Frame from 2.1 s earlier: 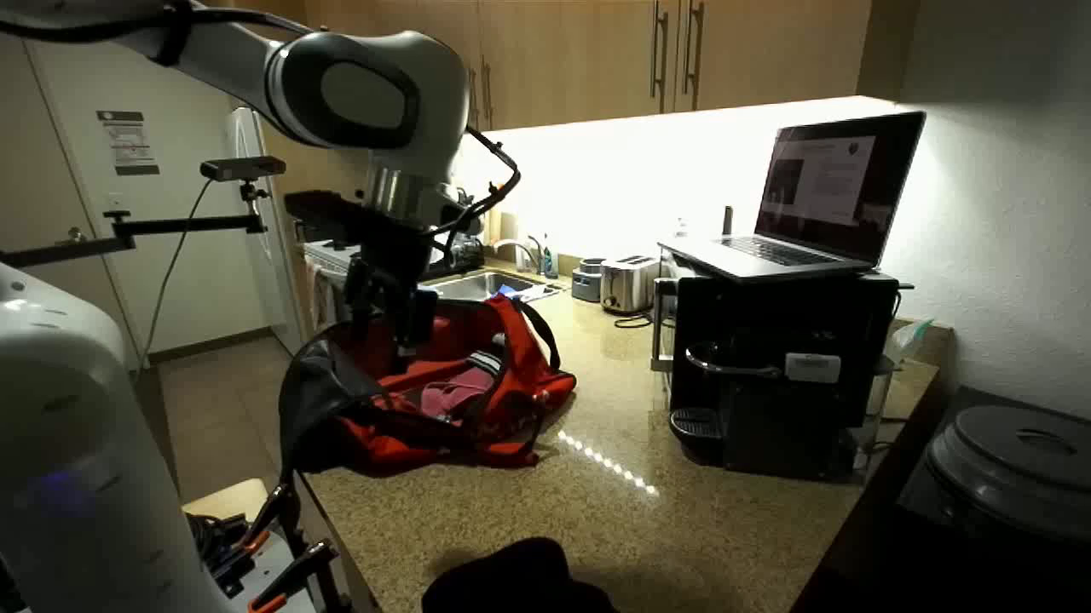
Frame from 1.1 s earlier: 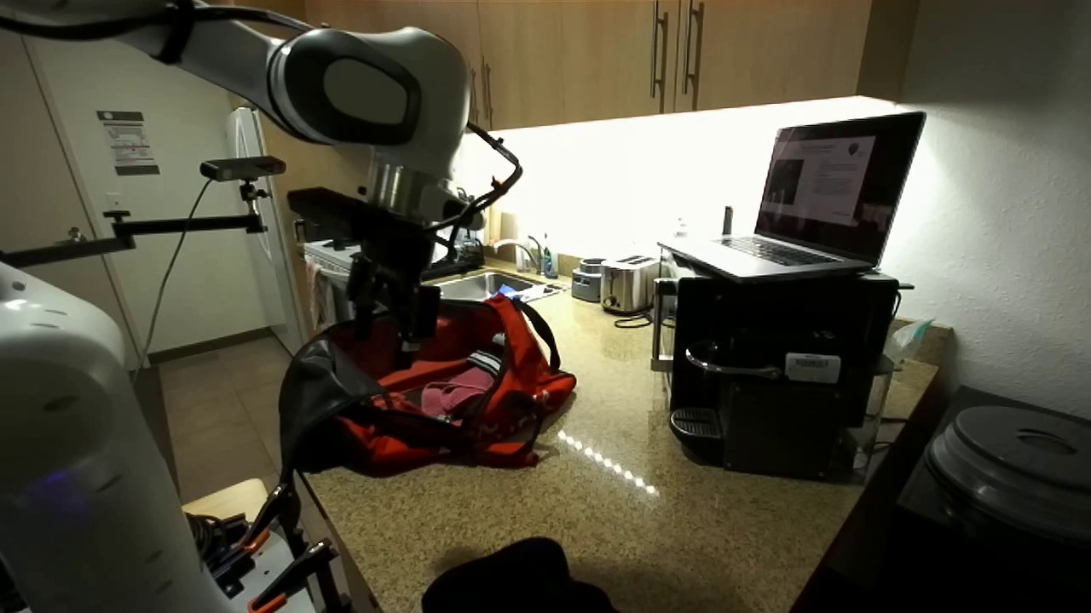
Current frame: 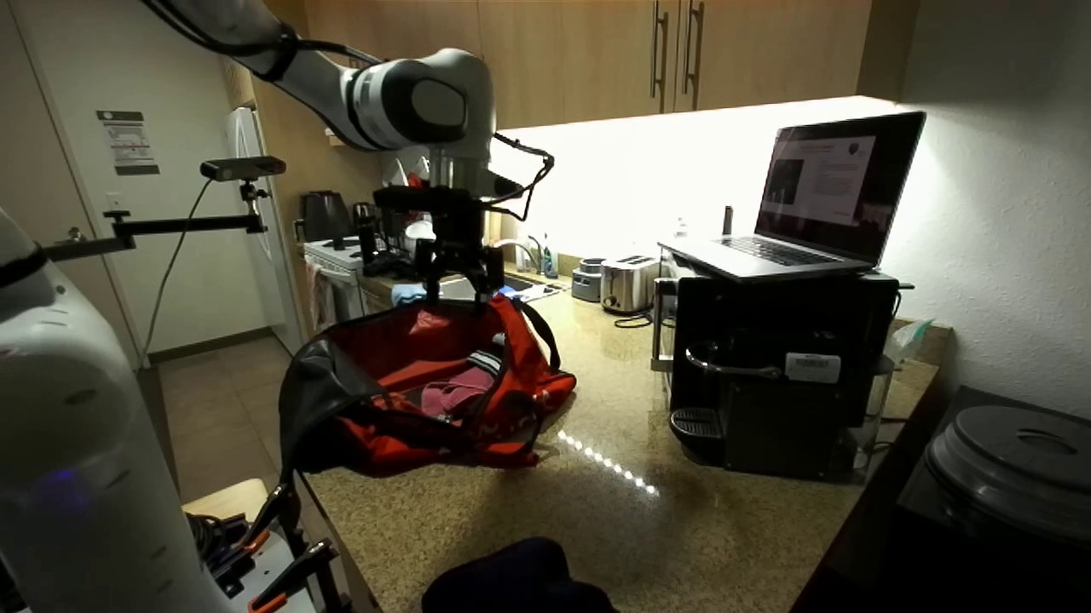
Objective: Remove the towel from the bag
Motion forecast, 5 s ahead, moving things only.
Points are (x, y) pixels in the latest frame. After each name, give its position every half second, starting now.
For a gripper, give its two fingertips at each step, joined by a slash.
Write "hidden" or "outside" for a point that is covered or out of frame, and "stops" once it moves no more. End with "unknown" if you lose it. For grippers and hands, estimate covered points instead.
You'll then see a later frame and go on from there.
gripper: (478, 318)/(435, 309) (498, 324)/(456, 316) (497, 345)/(456, 336) (491, 347)/(452, 339) (486, 350)/(447, 342) (486, 350)/(447, 342) (485, 352)/(446, 344) (485, 353)/(449, 344) (482, 360)/(453, 349) (485, 373)/(462, 359) (479, 384)/(458, 369)

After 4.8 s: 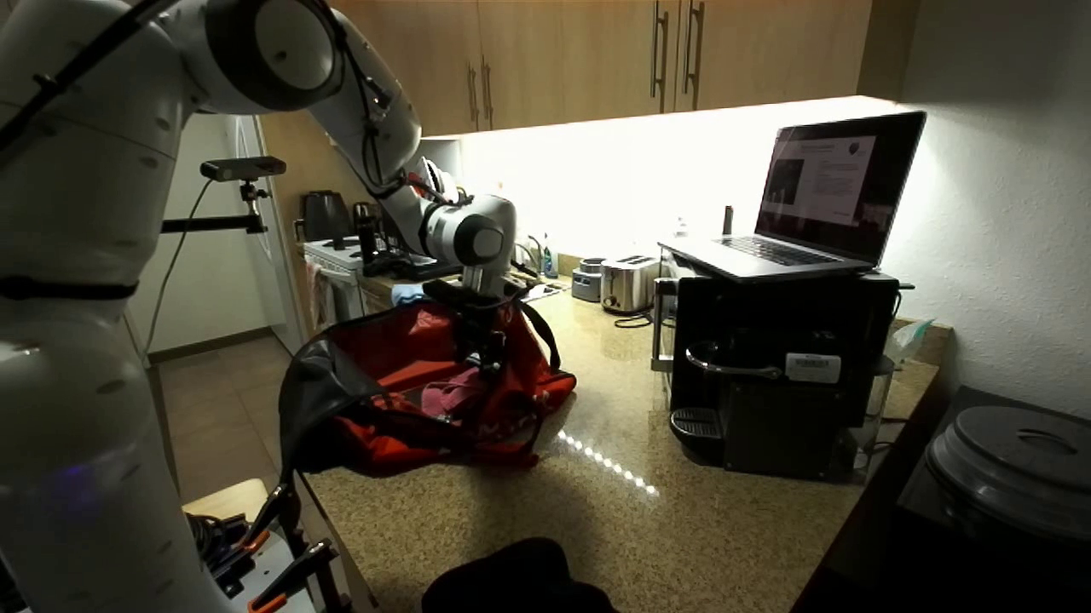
gripper: (482, 379)/(461, 364) (472, 392)/(451, 377) (481, 394)/(458, 380) (488, 393)/(471, 383) (483, 392)/(478, 389) (481, 392)/(480, 391) (480, 372)/(478, 371) (478, 354)/(471, 351) (468, 365)/(450, 357) (473, 375)/(448, 364) (476, 389)/(452, 379)

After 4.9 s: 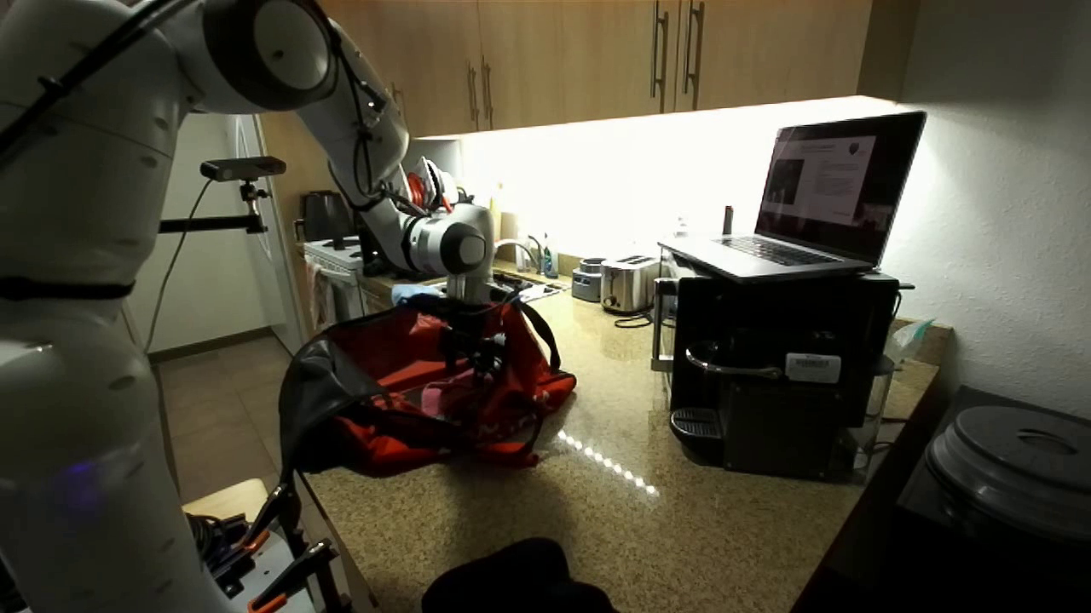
gripper: (477, 388)/(452, 377) (472, 391)/(459, 385) (469, 385)/(467, 384) (471, 400)/(457, 393) (481, 399)/(460, 387) (479, 395)/(463, 381) (477, 406)/(463, 388) (476, 412)/(468, 400) (474, 413)/(466, 401) (469, 417)/(459, 400) (462, 412)/(451, 395)

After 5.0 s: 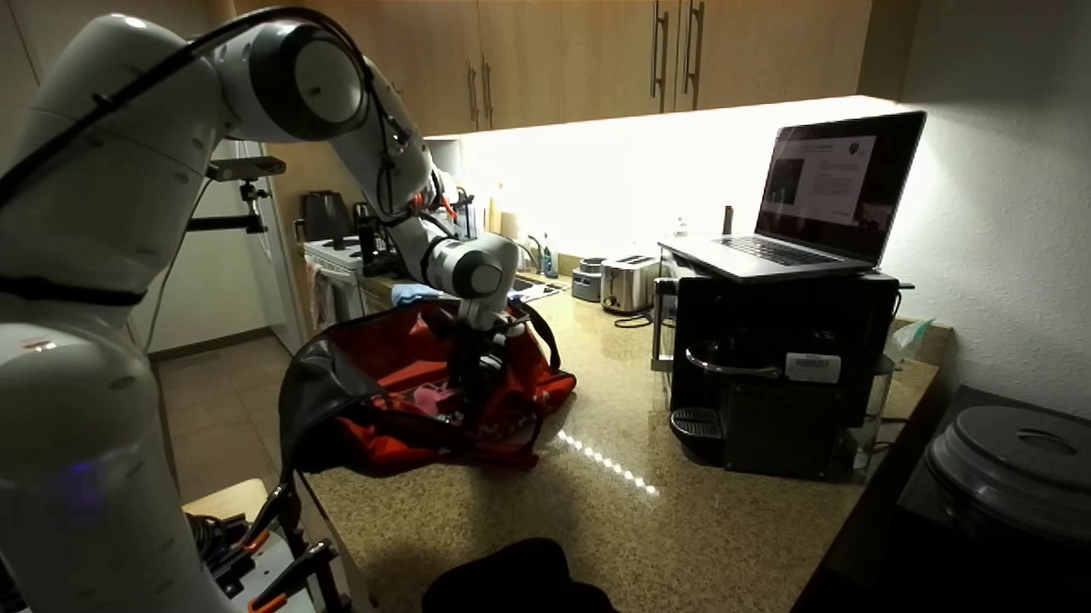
pink towel: (448, 398) (448, 397) (448, 397) (448, 394) (453, 377) (457, 356) (461, 342) (467, 331) stops
gripper: (462, 412)/(451, 395) (461, 407)/(453, 395) (458, 404)/(455, 400) (460, 393)/(459, 392) (458, 362)/(457, 361) (457, 343)/(456, 342) (458, 324)/(457, 323) (464, 310)/(462, 310) (460, 306)/(459, 305) stops

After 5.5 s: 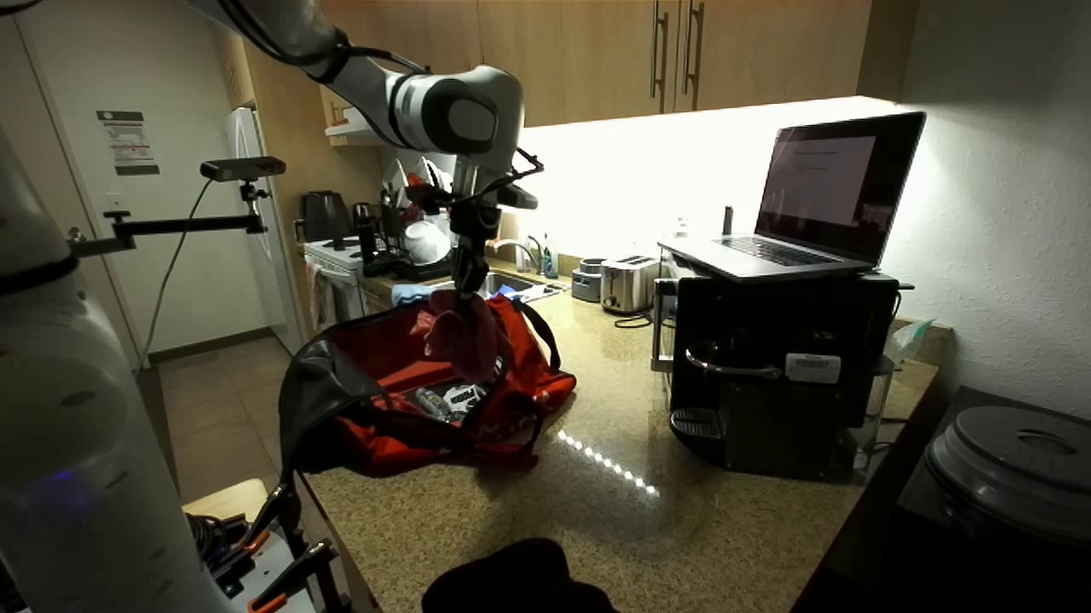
pink towel: (459, 335) (462, 344) (467, 349) (472, 352) (477, 355) (508, 360) (544, 364) (566, 380) (572, 383) (570, 396) (566, 411)
gripper: (460, 312)/(460, 311) (467, 323)/(467, 322) (471, 328)/(471, 327) (479, 328)/(479, 327) (478, 328)/(478, 327) (500, 332)/(500, 331) (541, 335)/(541, 334) (562, 351)/(563, 350) (567, 353)/(568, 351) (562, 368)/(563, 367) (558, 381)/(559, 379)

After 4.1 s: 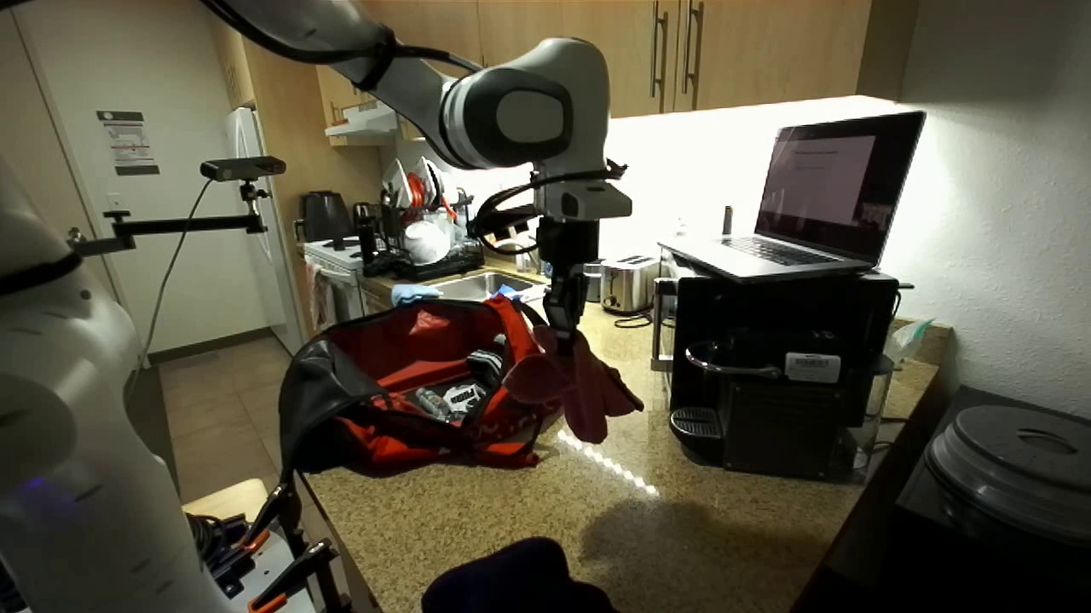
pink towel: (573, 383) (569, 398) (566, 413) (561, 446) (557, 491) (552, 537) (550, 552) stops
gripper: (566, 354)/(567, 352) (561, 370)/(562, 369) (558, 383)/(558, 381) (548, 397)/(548, 395) (543, 408)/(543, 406) (541, 413)/(541, 406) (539, 404)/(537, 382) (522, 369)/(532, 342) (523, 355)/(539, 331) (516, 334)/(520, 312) (499, 334)/(481, 313)

